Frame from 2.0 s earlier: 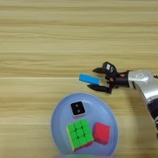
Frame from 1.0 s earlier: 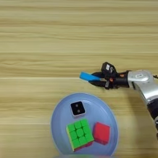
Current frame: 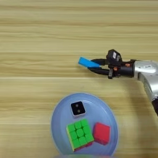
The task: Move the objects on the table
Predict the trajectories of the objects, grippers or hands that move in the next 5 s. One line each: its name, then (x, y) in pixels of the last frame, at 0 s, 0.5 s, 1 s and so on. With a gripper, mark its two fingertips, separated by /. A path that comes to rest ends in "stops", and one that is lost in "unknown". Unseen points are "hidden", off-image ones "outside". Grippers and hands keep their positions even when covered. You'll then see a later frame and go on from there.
blue rectangular block: (89, 64) (91, 78) (92, 92) (91, 107) (95, 114) (96, 115) stops
red cube: (101, 133) (101, 133) (101, 133) (101, 133) (101, 133) (103, 133) (104, 132) (105, 132) (105, 132) (105, 132) (103, 120)
Rubik's cube: (80, 135) (80, 135) (80, 135) (80, 135) (81, 135) (82, 136) (84, 136) (85, 136) stops
light blue plate: (84, 129) (84, 129) (84, 129) (84, 129) (84, 129) (86, 129) (87, 129) stops
black robot gripper: (90, 61)/(88, 68) (91, 74)/(90, 83) (92, 87)/(93, 98) (89, 101)/(92, 112) (93, 109)/(96, 120) (92, 102)/(97, 117) (91, 94)/(97, 114) (90, 86)/(99, 113) (94, 104)/(109, 136) (94, 117)/(113, 149) (94, 108)/(109, 136)

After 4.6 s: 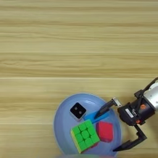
red cube: (105, 132) (103, 117) (102, 101) (100, 86) (99, 84) stops
black robot gripper: (94, 118)/(113, 151) (94, 105)/(108, 133) (94, 91)/(103, 114) (94, 78)/(98, 96) (95, 77)/(96, 92) (95, 76)/(94, 91) (92, 66)/(90, 84) (88, 66)/(90, 92) (85, 79)/(95, 112) (82, 104)/(99, 139) (80, 118)/(98, 152)

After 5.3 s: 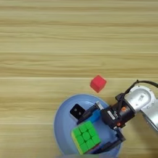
Rubik's cube: (86, 138) (84, 135) (79, 113) (74, 91) (70, 69) (70, 71) stops
black robot gripper: (77, 124)/(92, 154) (76, 123)/(87, 147) (75, 102)/(80, 123) (74, 82)/(74, 98) (73, 61)/(67, 74) (74, 60)/(67, 76) (75, 59)/(67, 76) (74, 65)/(71, 88) (74, 72)/(75, 101) (77, 88)/(83, 119) (77, 97)/(84, 128)

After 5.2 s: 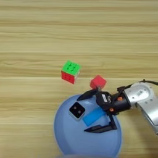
blue rectangular block: (95, 116) (95, 116) (97, 118) stops
small black and silver camera: (77, 111) (77, 111) (77, 113) (82, 95) (87, 78) (94, 68) (104, 70) (114, 73) (118, 74) stops
black robot gripper: (77, 100)/(84, 131) (73, 102)/(78, 130) (72, 104)/(75, 123) (78, 87)/(79, 104) (85, 70)/(83, 85) (93, 61)/(89, 74) (104, 64)/(99, 76) (115, 66)/(109, 78) (119, 60)/(110, 74) (114, 49)/(105, 68) (105, 60)/(102, 85)

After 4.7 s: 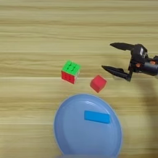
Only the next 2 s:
blue rectangular block: (97, 117) (97, 117) (97, 117) (99, 117) (101, 118)
light blue plate: (88, 131) (88, 131) (89, 131) (91, 131) (93, 132)
black robot gripper: (110, 44)/(102, 66) (101, 70)/(102, 97) (94, 92)/(102, 122) (94, 100)/(102, 125) (94, 108)/(103, 128)

